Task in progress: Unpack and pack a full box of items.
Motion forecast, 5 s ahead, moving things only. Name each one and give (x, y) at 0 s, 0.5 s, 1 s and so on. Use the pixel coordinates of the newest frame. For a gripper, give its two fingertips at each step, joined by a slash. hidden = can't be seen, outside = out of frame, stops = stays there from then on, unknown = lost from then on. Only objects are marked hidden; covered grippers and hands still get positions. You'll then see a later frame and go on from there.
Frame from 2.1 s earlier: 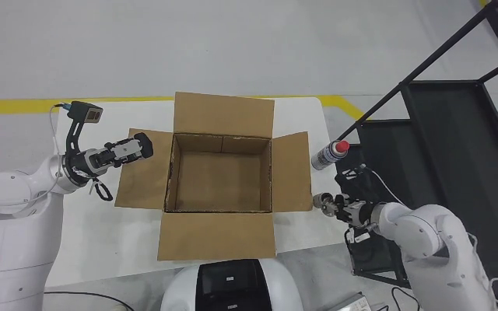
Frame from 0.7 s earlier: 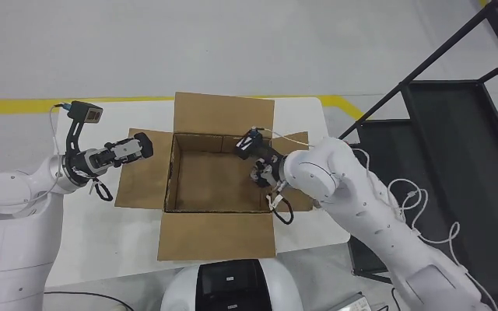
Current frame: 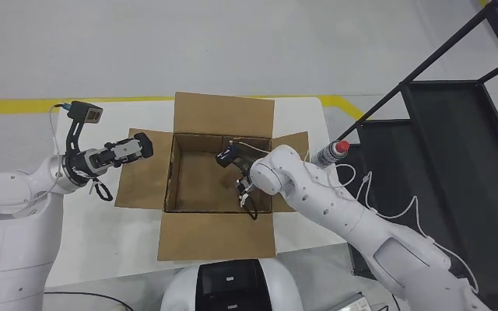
hollow metal cylinder: hidden hidden hidden hidden hidden hidden (321, 201) (321, 201) (321, 201) (317, 192) (312, 181)
robot's right gripper: (239, 186)/(245, 181) (236, 188)/(242, 184) (221, 190)/(250, 167) (242, 194)/(277, 163) (297, 171)/(337, 154) (316, 191)/(352, 185) (310, 203)/(344, 200) (305, 200)/(339, 198) (308, 200)/(332, 200) (315, 203)/(330, 202) (334, 190)/(350, 186)

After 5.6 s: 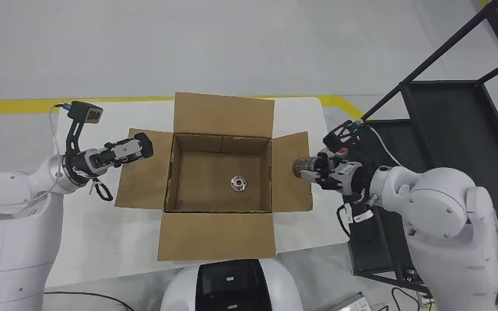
hollow metal cylinder: (307, 167) (278, 168) (249, 170) (229, 174) stops
robot's left gripper: (155, 142)/(138, 146) (146, 135)/(131, 138) (121, 127)/(99, 129) stops
robot's right gripper: (300, 174)/(316, 162) (250, 170)/(265, 158) (229, 175)/(244, 163) (221, 181)/(235, 169) (217, 184)/(231, 174) (204, 181)/(237, 157) (224, 185)/(261, 155) (284, 150)/(322, 134) (323, 136)/(361, 134) (327, 139)/(363, 140) (330, 144)/(368, 144)

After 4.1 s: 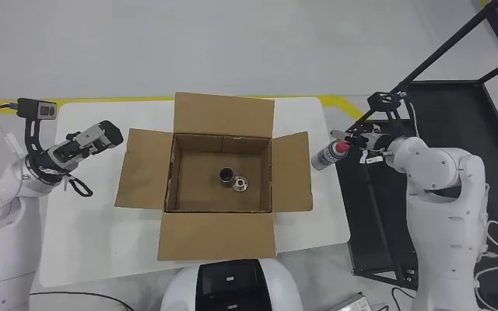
spray can with red cap: (329, 155) (329, 155) (329, 155) (329, 155) (329, 155) (329, 155) (329, 152) (333, 149) (336, 146) (349, 137) (307, 149)
robot's right gripper: (329, 134)/(367, 133) (325, 141)/(360, 141) (330, 145)/(368, 145) (323, 149)/(359, 147) (321, 151)/(356, 149) (319, 151)/(353, 150) (314, 150)/(348, 149) (321, 147)/(343, 147) (323, 146)/(341, 145) (338, 136)/(359, 132) (298, 149)/(316, 132)

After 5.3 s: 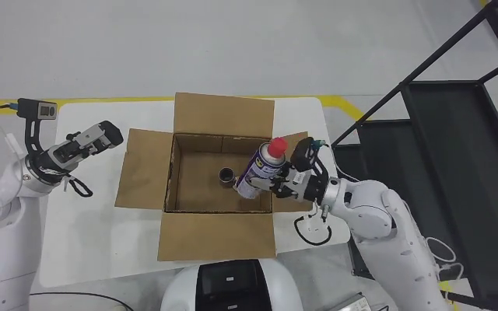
spray can with red cap: (261, 169) (243, 171) (225, 173) (210, 175) (199, 176) (189, 176) (189, 180) (205, 180) (207, 180) stops
robot's left gripper: (121, 127)/(99, 129) (108, 121)/(84, 122) (108, 121)/(84, 122) (108, 121)/(84, 122) (108, 121)/(84, 122) (108, 121)/(84, 122) (107, 132)/(93, 127) (109, 141)/(99, 130) (128, 140)/(126, 124) (150, 139)/(126, 126) (180, 138)/(170, 130)
robot's right gripper: (251, 179)/(263, 160) (214, 180)/(227, 168) (213, 180)/(226, 169) (195, 178)/(210, 174) (184, 175)/(201, 175) (175, 175)/(205, 176) (173, 171)/(200, 171) (255, 157)/(256, 159) (330, 138)/(319, 147) (332, 139)/(334, 158) (301, 148)/(302, 162)

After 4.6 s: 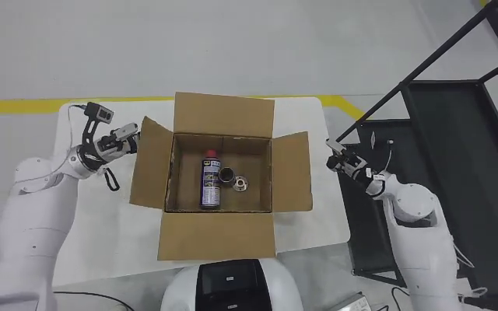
cardboard box: (220, 176) (220, 176) (220, 176) (220, 176) (220, 176) (220, 176) (220, 173) (220, 160) stops
robot's left gripper: (156, 138)/(133, 126) (185, 141)/(178, 133) (191, 146)/(193, 143) (194, 148)/(198, 149) (183, 140)/(178, 141) (178, 132)/(170, 135) (155, 103)/(151, 98) (157, 102)/(162, 94) (166, 101)/(174, 90) (168, 99)/(176, 90) (179, 101)/(187, 97)
robot's right gripper: (328, 139)/(330, 159) (289, 150)/(295, 162) (240, 165)/(255, 171) (231, 171)/(248, 176) (267, 175)/(277, 184) (265, 201)/(281, 211) (259, 231)/(267, 237) (269, 217)/(258, 229) (272, 203)/(258, 214) (263, 198)/(254, 210) (259, 192)/(254, 203)

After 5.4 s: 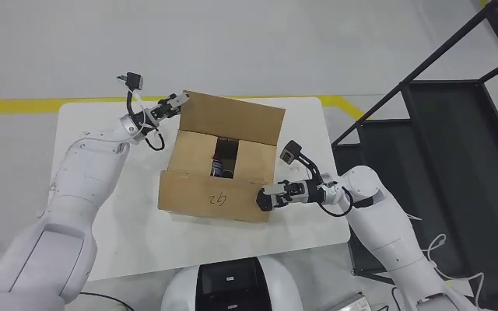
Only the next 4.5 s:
cardboard box: (222, 162) (223, 171) (225, 180) (226, 187) (226, 187) (226, 188) (226, 189) (226, 189) (226, 189) (222, 188)
robot's left gripper: (184, 100)/(187, 97) (191, 109)/(186, 106) (185, 130)/(173, 123) (190, 144)/(181, 139) (192, 169)/(190, 163) (188, 181)/(188, 173) (186, 188)/(187, 181) (183, 190)/(186, 185) stops
robot's right gripper: (265, 189)/(258, 202) (255, 186)/(257, 197) (252, 186)/(259, 194) (258, 190)/(267, 195) (257, 184)/(267, 190) (253, 181)/(266, 188) (252, 179)/(266, 186) (253, 178)/(266, 185) (292, 182)/(289, 195) (278, 180)/(282, 198)

